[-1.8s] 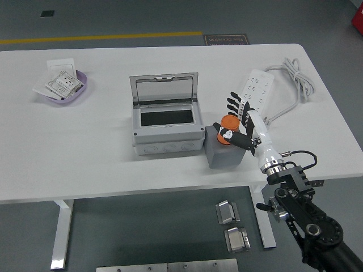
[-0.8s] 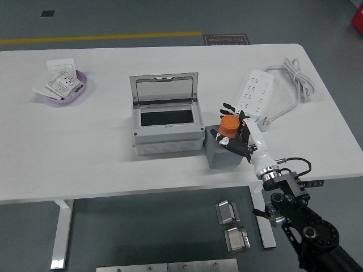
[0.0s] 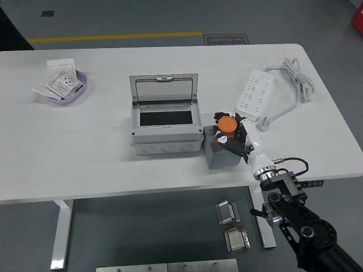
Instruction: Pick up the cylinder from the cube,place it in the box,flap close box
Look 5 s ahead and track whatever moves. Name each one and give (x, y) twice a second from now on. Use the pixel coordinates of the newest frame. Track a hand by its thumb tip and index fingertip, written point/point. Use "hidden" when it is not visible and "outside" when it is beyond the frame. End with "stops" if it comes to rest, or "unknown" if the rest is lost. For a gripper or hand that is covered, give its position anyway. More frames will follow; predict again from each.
orange cylinder: (226, 130) (227, 130) (228, 131) (230, 131) (232, 131) (228, 116) (200, 100) (181, 102) (189, 105) (180, 108) (178, 111)
light grey plastic box: (167, 128) (166, 128) (165, 129) (165, 129) (165, 129) (165, 129) (165, 129) (165, 129) (166, 129) (153, 130) (149, 130)
transparent hinged box lid: (164, 90) (164, 90) (164, 90) (164, 90) (164, 90) (164, 90) (164, 90) (164, 90) (165, 90) (150, 88) (150, 89)
black and white robot hand: (214, 127)/(216, 114) (214, 126)/(214, 114) (216, 125)/(214, 114) (218, 124)/(215, 113) (218, 121)/(215, 111) (211, 113)/(206, 102) (182, 103)/(176, 93) (164, 107)/(158, 98) (174, 110)/(169, 102) (165, 113)/(159, 106) (162, 117)/(156, 111)
human hand on the left: outside outside outside outside outside (149, 69)/(144, 79) (153, 92)/(145, 96) (152, 92)/(144, 97) (153, 90)/(145, 97) (145, 90)/(135, 98) (141, 89)/(135, 94)
human hand on the right: outside outside (142, 17)/(145, 19) (189, 35)/(192, 38) (198, 47)/(202, 54) (171, 69)/(175, 80) (166, 82)/(170, 95) (167, 79)/(171, 94) (168, 78)/(171, 95) (161, 80)/(165, 95) (158, 84)/(163, 96)

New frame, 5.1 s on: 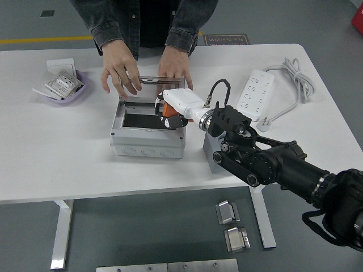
orange cylinder: (178, 112) (176, 109) (174, 111) (172, 112) (173, 113) (175, 114) (175, 113) (176, 114) (176, 116) (178, 125) (177, 126)
light grey plastic box: (149, 130) (149, 130) (152, 130) (156, 130) (159, 130) (159, 130) (164, 133) stops
transparent hinged box lid: (151, 90) (152, 90) (151, 92) (154, 92) (157, 91) (157, 91) (161, 93) stops
black and white robot hand: (162, 118)/(157, 112) (159, 116)/(154, 110) (158, 117)/(152, 112) (155, 119)/(150, 113) (156, 119)/(151, 113) (158, 120)/(153, 115) (158, 119)/(152, 113) (158, 120)/(153, 115) (155, 115)/(151, 109) (148, 128)/(150, 107) (145, 126)/(149, 104)
human hand on the left: (140, 89)/(136, 94) (142, 91)/(136, 95) (139, 95)/(132, 99) (142, 96)/(135, 101) (144, 95)/(138, 101) (145, 95)/(138, 100) (150, 96)/(142, 103) stops
human hand on the right: (158, 85)/(163, 96) (158, 84)/(162, 96) (156, 78)/(160, 95) (159, 78)/(163, 95) (161, 78)/(164, 95) (162, 78)/(164, 95) (166, 79)/(168, 97) (167, 81)/(169, 100) stops

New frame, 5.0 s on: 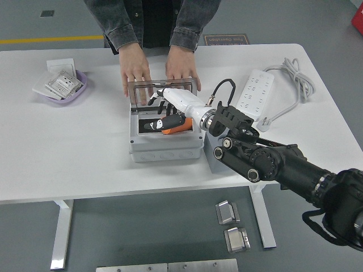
transparent hinged box lid: (163, 94) (163, 94) (163, 94) (163, 94) (163, 94) (163, 94) (163, 95) (163, 100) (163, 106) (165, 115) (166, 120)
black and white robot hand: (145, 126)/(149, 104) (140, 125)/(144, 103) (138, 110)/(143, 87) (142, 85)/(148, 62) (153, 64)/(161, 46) (158, 77)/(167, 62) (155, 89)/(162, 74) (154, 98)/(160, 82) (155, 112)/(161, 94) (156, 119)/(161, 102) (182, 110)/(188, 94)
human hand on the left: (151, 96)/(144, 104) (151, 96)/(144, 104) (151, 96)/(144, 104) (151, 96)/(144, 104) (151, 95)/(144, 104) (151, 95)/(144, 104) (151, 95)/(144, 104) (151, 95)/(144, 104) (152, 94)/(144, 103) (154, 84)/(143, 91) (91, 38)/(83, 45)
human hand on the right: (167, 81)/(169, 101) (167, 81)/(169, 101) (167, 81)/(169, 101) (167, 81)/(169, 101) (167, 81)/(169, 101) (167, 81)/(169, 101) (167, 81)/(169, 101) (167, 80)/(169, 101) (167, 85)/(172, 102) (168, 87)/(175, 100) (157, 70)/(172, 74)

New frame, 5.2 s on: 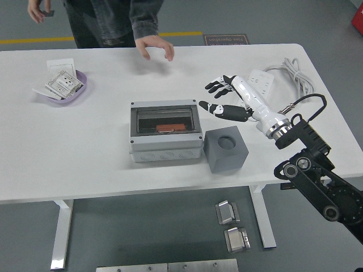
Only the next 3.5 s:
black and white robot hand: (200, 103)/(206, 88) (238, 102)/(236, 85) (249, 103)/(239, 80) (244, 106)/(234, 80) (249, 107)/(236, 82) (255, 103)/(241, 80) (258, 100)/(244, 78) (266, 99)/(250, 78)

